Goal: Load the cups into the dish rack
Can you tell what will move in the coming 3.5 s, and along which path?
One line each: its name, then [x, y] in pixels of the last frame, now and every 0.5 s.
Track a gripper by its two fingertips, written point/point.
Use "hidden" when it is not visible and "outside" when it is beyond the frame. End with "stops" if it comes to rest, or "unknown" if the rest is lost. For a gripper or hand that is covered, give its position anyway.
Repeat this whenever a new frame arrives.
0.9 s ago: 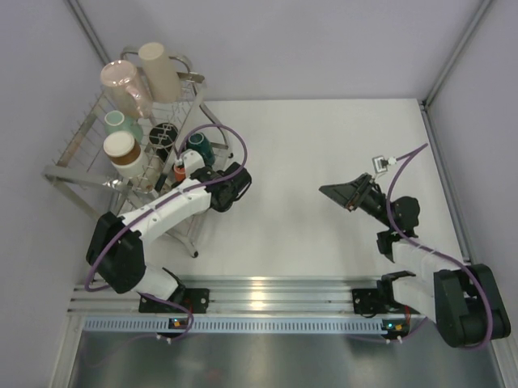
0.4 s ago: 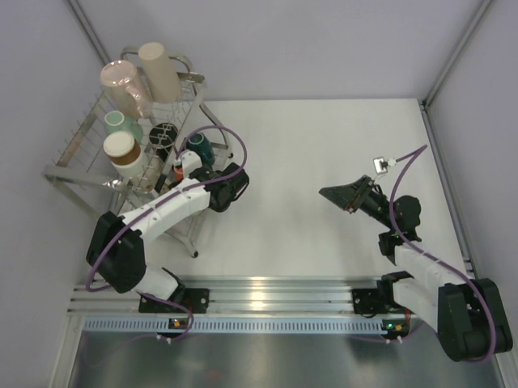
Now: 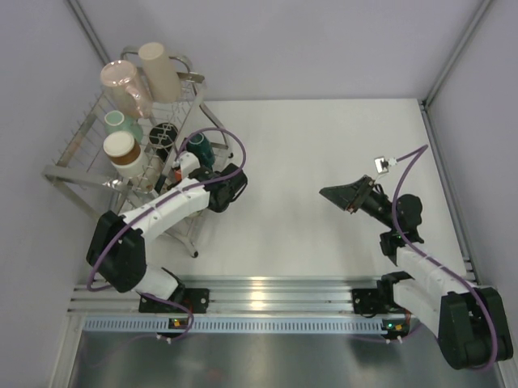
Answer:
robot's left gripper: [177, 205]/[195, 192] [177, 207]/[195, 194] [176, 207]/[195, 193] [173, 206]/[196, 192] [179, 191]/[204, 180] [195, 183]/[220, 176] [272, 176]/[303, 181] [229, 169]/[256, 177]
robot's right gripper: [321, 189]/[323, 188] [321, 190]/[323, 189] [321, 190]/[323, 190] [322, 188]/[324, 188] [323, 190]/[325, 189] [325, 188]/[328, 187] [336, 178]/[348, 178] [371, 156]/[398, 154]

